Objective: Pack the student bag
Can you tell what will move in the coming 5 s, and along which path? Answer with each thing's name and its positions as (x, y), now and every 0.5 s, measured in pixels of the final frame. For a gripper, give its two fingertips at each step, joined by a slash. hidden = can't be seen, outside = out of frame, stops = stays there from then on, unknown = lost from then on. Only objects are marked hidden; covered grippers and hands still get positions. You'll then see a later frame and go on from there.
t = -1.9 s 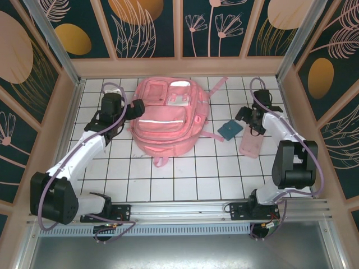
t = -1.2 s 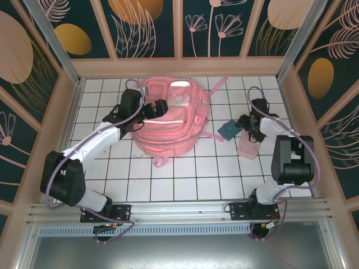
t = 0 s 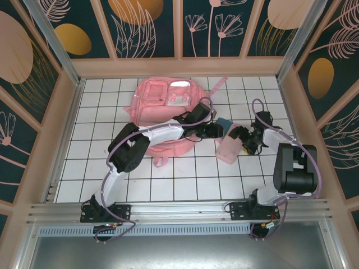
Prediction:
pink pencil case: (231, 143) (230, 142) (230, 139) (232, 139) (235, 132) (237, 122) (223, 120) (221, 120) (220, 119) (218, 120) (208, 121)
robot's left gripper: (215, 134)/(222, 133) (218, 144)/(223, 143) (218, 142)/(222, 141) (218, 142)/(223, 142) (218, 143)/(223, 142) (199, 110)/(211, 112) (158, 126)/(168, 136) (152, 124)/(159, 135) (152, 126)/(158, 136) (154, 130)/(158, 138) (156, 125)/(156, 126)
robot's right gripper: (231, 137)/(243, 148) (228, 136)/(238, 147) (230, 130)/(239, 139) (227, 136)/(232, 142) (232, 140)/(236, 143) (235, 124)/(238, 128) (222, 123)/(226, 126) (221, 123)/(224, 125) stops

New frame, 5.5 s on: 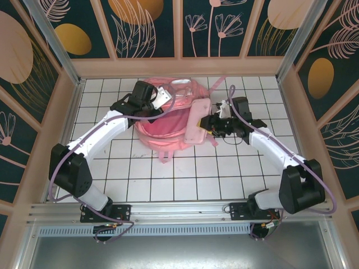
pink backpack: (171, 114) (173, 114) (172, 113) (171, 112) (171, 112) (172, 112) (174, 111) (178, 108) stops
pink pencil case: (197, 122) (179, 124) (168, 111) hidden hidden hidden hidden hidden hidden hidden hidden
robot's left gripper: (158, 106)/(159, 107) (165, 101)/(165, 102) (163, 97)/(163, 97) (161, 97)/(162, 98) (163, 98)/(163, 98) (169, 103)/(170, 103) (186, 101)/(187, 101) (190, 96)/(191, 96) stops
robot's right gripper: (198, 125)/(201, 128) (180, 126)/(183, 129) (168, 110)/(171, 114) (159, 106)/(165, 113) (167, 115)/(171, 119) (191, 116)/(197, 122) (200, 114)/(207, 119) (177, 132)/(182, 133) (173, 129)/(178, 131) (173, 127)/(176, 128) (172, 124)/(179, 126)

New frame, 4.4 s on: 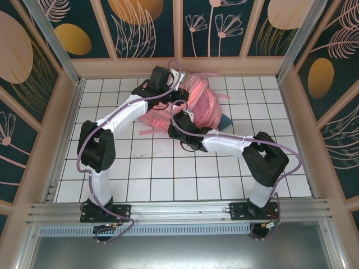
pink backpack: (177, 106) (177, 106) (177, 106) (177, 105) (177, 105) (177, 105) (177, 105) (177, 105) (176, 105) (171, 106) (163, 108)
robot's left gripper: (188, 96)/(189, 96) (188, 96)/(189, 97) (188, 98)/(188, 98) (182, 91)/(189, 94) (147, 104)/(158, 101) (157, 121)/(162, 115) (160, 122)/(163, 116) (165, 120)/(165, 119) (163, 120)/(163, 120) (151, 119)/(151, 118) (119, 129)/(126, 120)
robot's right gripper: (172, 127)/(176, 128) (172, 124)/(178, 126) (176, 126)/(178, 126) (175, 127)/(175, 127) (175, 128)/(175, 128) (174, 129)/(174, 129) (173, 130)/(174, 130) (181, 131)/(181, 131) (197, 128)/(197, 128) (197, 122)/(197, 122) (160, 133)/(160, 133)

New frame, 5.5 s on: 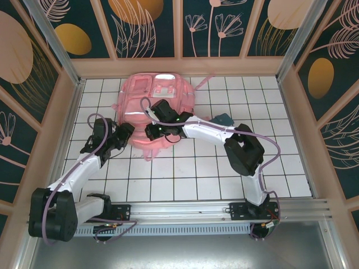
robot's left gripper: (130, 134)/(133, 128) (134, 135)/(136, 128) (136, 135)/(137, 129) (136, 132)/(136, 131) (135, 132)/(136, 131) (136, 133)/(136, 132) (137, 132)/(137, 132) (133, 137)/(138, 131) (128, 125)/(136, 119) stops
robot's right gripper: (147, 133)/(147, 133) (146, 134)/(146, 134) (146, 136)/(146, 136) (161, 134)/(162, 134) (181, 120)/(181, 120) (184, 107)/(184, 107) (183, 101)/(183, 101) (184, 96)/(193, 94) (172, 104)/(179, 103) (163, 113)/(172, 110) (164, 120)/(171, 116)

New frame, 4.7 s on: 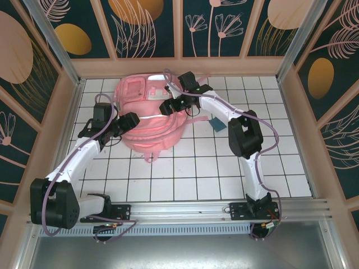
robot's left gripper: (128, 125)/(137, 119) (128, 125)/(137, 119) (128, 125)/(138, 120) (130, 125)/(139, 120) (143, 120)/(153, 117) (156, 118)/(166, 120) (157, 120)/(159, 120) (169, 108)/(170, 109) (163, 100)/(174, 100) (121, 118)/(132, 111) (116, 130)/(122, 124)
robot's right gripper: (161, 112)/(170, 108) (168, 123)/(173, 119) (170, 125)/(172, 123) (162, 137)/(164, 135) (178, 116)/(187, 114) (179, 113)/(187, 117) (173, 123)/(179, 127) (185, 116)/(191, 117) (178, 122)/(185, 120) (176, 123)/(180, 121) (178, 123)/(178, 123)

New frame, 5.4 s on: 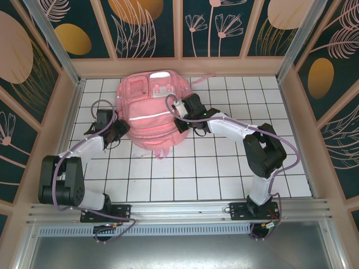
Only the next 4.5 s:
robot's left gripper: (122, 130)/(126, 126) (126, 119)/(132, 114) (134, 118)/(135, 117) (136, 119)/(137, 117) (134, 120)/(139, 114) (134, 126)/(142, 123) (139, 137)/(146, 137) (143, 137)/(144, 137) (135, 132)/(136, 132) (134, 128)/(134, 127)
robot's right gripper: (177, 123)/(177, 123) (177, 123)/(177, 123) (176, 128)/(176, 128) (157, 133)/(157, 133) (141, 136)/(147, 133) (174, 107)/(184, 110) (176, 114)/(185, 119) (175, 122)/(179, 124) (180, 121)/(181, 121) (179, 118)/(181, 119)

